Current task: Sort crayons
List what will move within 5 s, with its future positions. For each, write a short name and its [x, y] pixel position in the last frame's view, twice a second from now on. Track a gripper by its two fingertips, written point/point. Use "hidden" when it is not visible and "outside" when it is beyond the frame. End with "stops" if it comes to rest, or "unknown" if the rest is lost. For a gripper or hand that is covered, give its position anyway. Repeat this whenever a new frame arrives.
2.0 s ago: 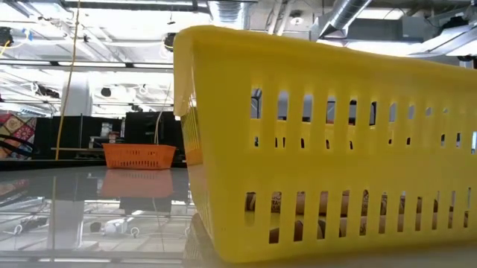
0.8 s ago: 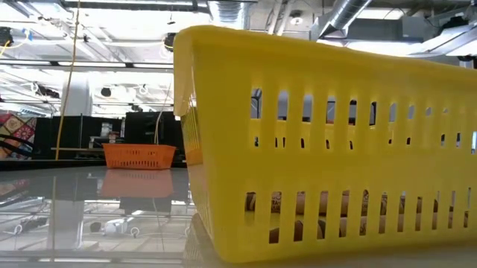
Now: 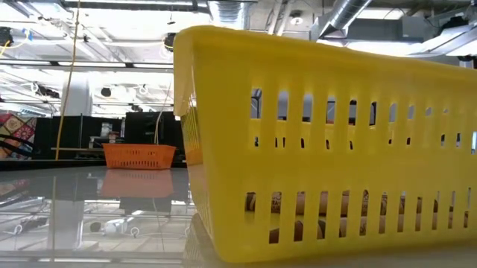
left gripper: outside [183, 26]/[140, 16] [180, 34]/[136, 21] [106, 71]/[55, 52] [54, 85]/[11, 67] [36, 81]/[3, 64] [31, 79]/[0, 62] [34, 77]/[0, 60] [38, 67]/[0, 52] outside outside

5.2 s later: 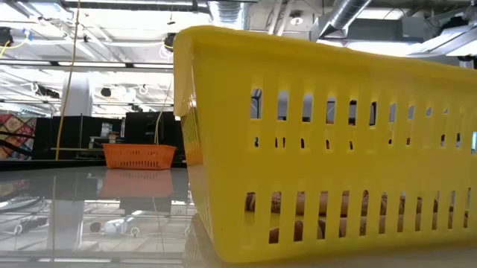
teal crayon: hidden hidden hidden hidden hidden hidden hidden [33, 103] [10, 181] hidden hidden
left gripper: outside outside outside outside outside [4, 173]/[0, 171] [12, 146]/[3, 146] [36, 102]/[26, 102] [104, 70]/[98, 69] outside outside
right gripper: outside outside [466, 86]/[473, 88] [428, 87]/[435, 90] [385, 90]/[393, 92] [347, 89]/[354, 92] [296, 92]/[303, 94] [254, 94]/[260, 97] [254, 94]/[260, 97] [258, 86]/[264, 89] [260, 80]/[266, 83]

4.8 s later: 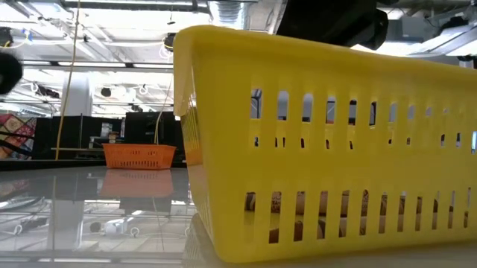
right gripper: [261, 80]/[267, 83] [259, 79]/[265, 82] [250, 67]/[256, 70] outside outside outside outside outside outside outside outside

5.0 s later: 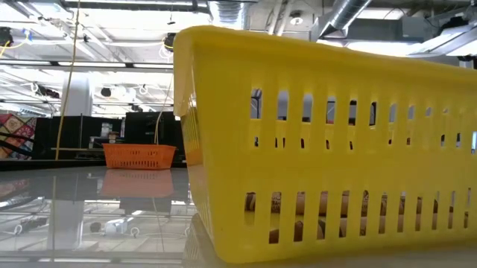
left gripper: outside outside outside outside outside [148, 48]/[144, 51] [151, 54]/[146, 58] [155, 64]/[151, 68] [160, 72]/[156, 76] [168, 73]/[164, 77] [170, 77]/[165, 82]
right gripper: outside outside outside outside outside [347, 89]/[369, 89] [341, 106]/[364, 106] [332, 134]/[357, 134] [323, 157]/[349, 157] [314, 161]/[340, 161] [309, 165]/[335, 165]

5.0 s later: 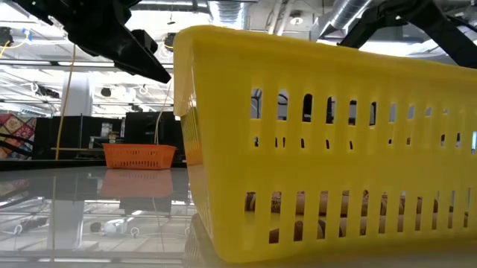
left gripper: [170, 77]/[165, 82] [168, 78]/[164, 83] [163, 82]/[158, 87] [158, 81]/[154, 85] [161, 80]/[156, 84] stops
right gripper: [309, 165]/[335, 165] [315, 167]/[331, 167] [318, 165]/[326, 165] [318, 151]/[329, 151] [332, 135]/[358, 135] [332, 160]/[369, 160] [332, 177]/[369, 177] [332, 183]/[367, 183] [335, 184]/[361, 184] [342, 183]/[355, 183] [343, 182]/[353, 182]

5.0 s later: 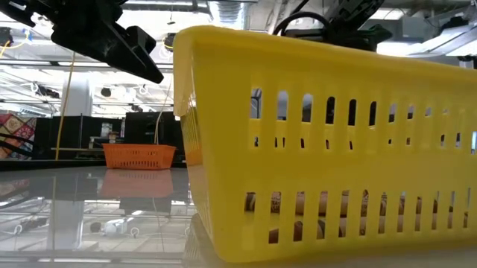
brown crayon: hidden hidden hidden [336, 17] [317, 21] hidden hidden [298, 207] stops
right gripper: [343, 182]/[353, 182] [303, 136]/[314, 136] [271, 46]/[280, 46] outside [276, 20]/[285, 19] [274, 69]/[283, 70] [340, 92]/[352, 92] [380, 99]/[397, 99] [405, 139]/[427, 139] [421, 154]/[443, 154] [435, 161]/[457, 161]

